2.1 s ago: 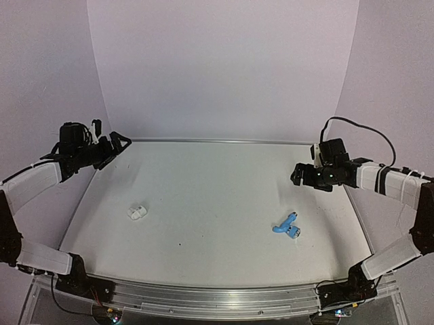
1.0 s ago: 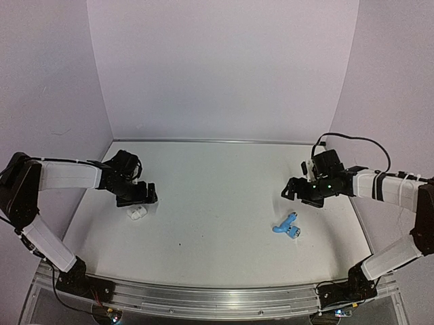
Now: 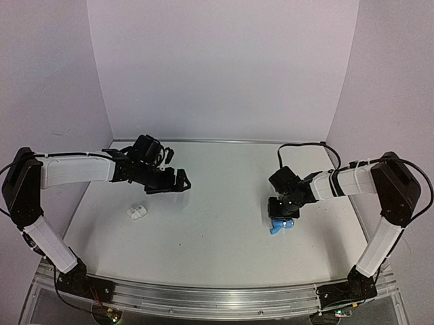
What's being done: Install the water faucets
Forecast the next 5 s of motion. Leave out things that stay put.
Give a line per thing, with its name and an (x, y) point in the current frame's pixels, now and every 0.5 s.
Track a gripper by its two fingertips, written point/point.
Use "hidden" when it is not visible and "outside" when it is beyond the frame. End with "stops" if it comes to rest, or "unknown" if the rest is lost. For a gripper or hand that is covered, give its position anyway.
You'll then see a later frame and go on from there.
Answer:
blue plastic faucet: (281, 222) (240, 213) (235, 209) (233, 208) (231, 209) (228, 205) (220, 193) (209, 163) (217, 158) (214, 150) (213, 150)
robot's left gripper: (167, 189)/(190, 187) (201, 181)/(209, 170) (217, 195)/(221, 189) (219, 202)/(223, 196) (220, 201)/(223, 196) (221, 201)/(224, 198) (198, 182)/(201, 179) (190, 159)/(191, 157) (198, 156)/(197, 154) (195, 148)/(193, 147) (195, 153)/(193, 151)
robot's right gripper: (273, 216)/(277, 216) (231, 210)/(234, 207) (225, 205)/(228, 202) (224, 206)/(226, 202) (223, 206)/(226, 202) (222, 205)/(225, 202) (221, 198)/(241, 183) (221, 171)/(237, 172) (211, 154)/(212, 156) (209, 157)/(206, 157) (208, 153)/(206, 153)

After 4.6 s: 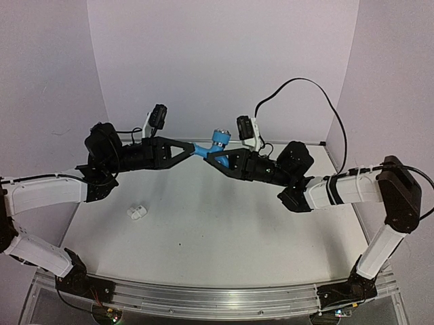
blue plastic faucet: (213, 149) (213, 150) (213, 151) (212, 151) (213, 153) (213, 153) (230, 158) (243, 171) (249, 179) stops
robot's left gripper: (194, 149)/(193, 148) (194, 152)/(193, 150) (194, 151)/(193, 149) (194, 151)/(193, 150) (194, 154)/(193, 152) (194, 153)/(193, 151) (187, 161)/(185, 154) (136, 192)/(159, 181) (116, 209)/(143, 210) (123, 208)/(148, 201) (123, 215)/(146, 203)
robot's right gripper: (208, 157)/(205, 157) (206, 152)/(204, 152) (205, 151)/(203, 151) (201, 153)/(199, 154) (203, 155)/(200, 157) (203, 152)/(201, 153) (217, 161)/(217, 162) (235, 173)/(239, 172) (243, 183)/(247, 180) stops

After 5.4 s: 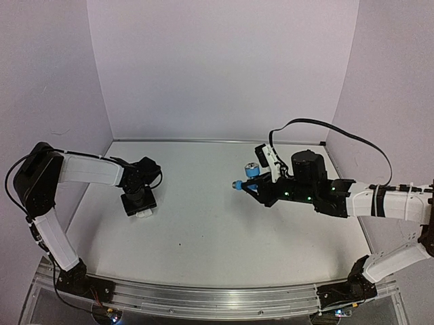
white pipe elbow fitting: (143, 212) (159, 214) (174, 217) (174, 221) (173, 223) (173, 223) (173, 226) (174, 230) hidden hidden hidden
robot's left gripper: (135, 213)/(149, 208) (171, 211)/(185, 205) (172, 222)/(182, 210) (163, 232)/(179, 210) (145, 211)/(171, 203) (160, 217)/(182, 222) (168, 215)/(186, 216) (160, 225)/(183, 226) (161, 228)/(185, 226) (164, 229)/(182, 230) (177, 221)/(190, 225)

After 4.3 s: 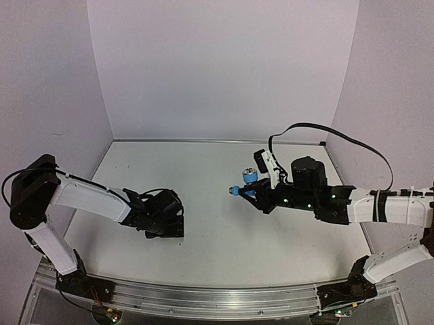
white pipe elbow fitting: hidden hidden hidden (196, 224) (181, 232) (183, 232) (182, 234) stops
robot's left gripper: (161, 231)/(182, 230) (171, 224)/(184, 227) (189, 221)/(200, 222) (203, 223)/(210, 216) (184, 240)/(191, 227) (184, 241)/(192, 228) (171, 248)/(187, 228) (164, 207)/(187, 200) (176, 214)/(187, 230) (182, 224)/(190, 237) (180, 229)/(186, 240)

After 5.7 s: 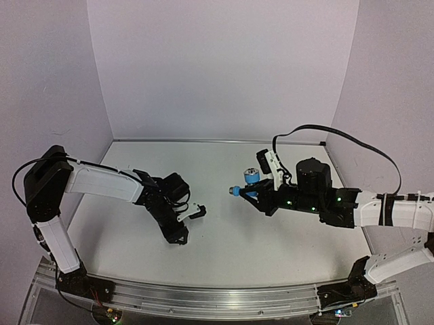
blue plastic faucet: (247, 186) (247, 186) (247, 188) (245, 180) (231, 153) (222, 132) (219, 125) (215, 120) (211, 118) (207, 127) (202, 130)
white pipe elbow fitting: (180, 236) (181, 236) (182, 235) (174, 197) (168, 144) (167, 122) (169, 117) stops
robot's left gripper: (179, 233)/(185, 244) (181, 232)/(187, 243) (182, 234)/(186, 241) (180, 197)/(186, 202) (172, 135)/(171, 130) (176, 121)/(171, 113) (178, 118)/(173, 108) stops
robot's right gripper: (241, 192)/(245, 189) (241, 192)/(245, 189) (240, 193)/(244, 190) (240, 189)/(244, 184) (223, 155)/(227, 148) (209, 137)/(212, 129) (215, 125)/(218, 117) (206, 127)/(208, 119) (199, 124)/(201, 116) (201, 134)/(202, 124) (197, 134)/(198, 124)

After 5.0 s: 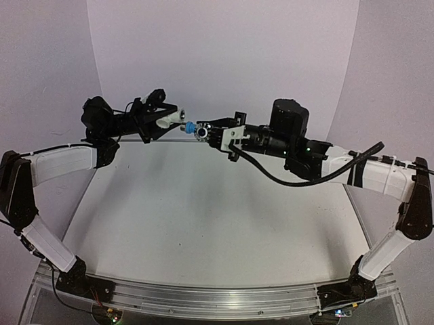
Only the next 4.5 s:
blue plastic faucet: (202, 130) (203, 129) (203, 123) (202, 125) (201, 126) (201, 124) (201, 120) (200, 116) (198, 113) (198, 107)
robot's right gripper: (197, 134)/(198, 124) (198, 135)/(199, 125) (199, 124)/(199, 115) (196, 127)/(196, 117) (195, 129)/(195, 120) (195, 127)/(196, 117) (195, 126)/(196, 116) (193, 123)/(195, 113) (189, 121)/(191, 111) (188, 117)/(190, 108)

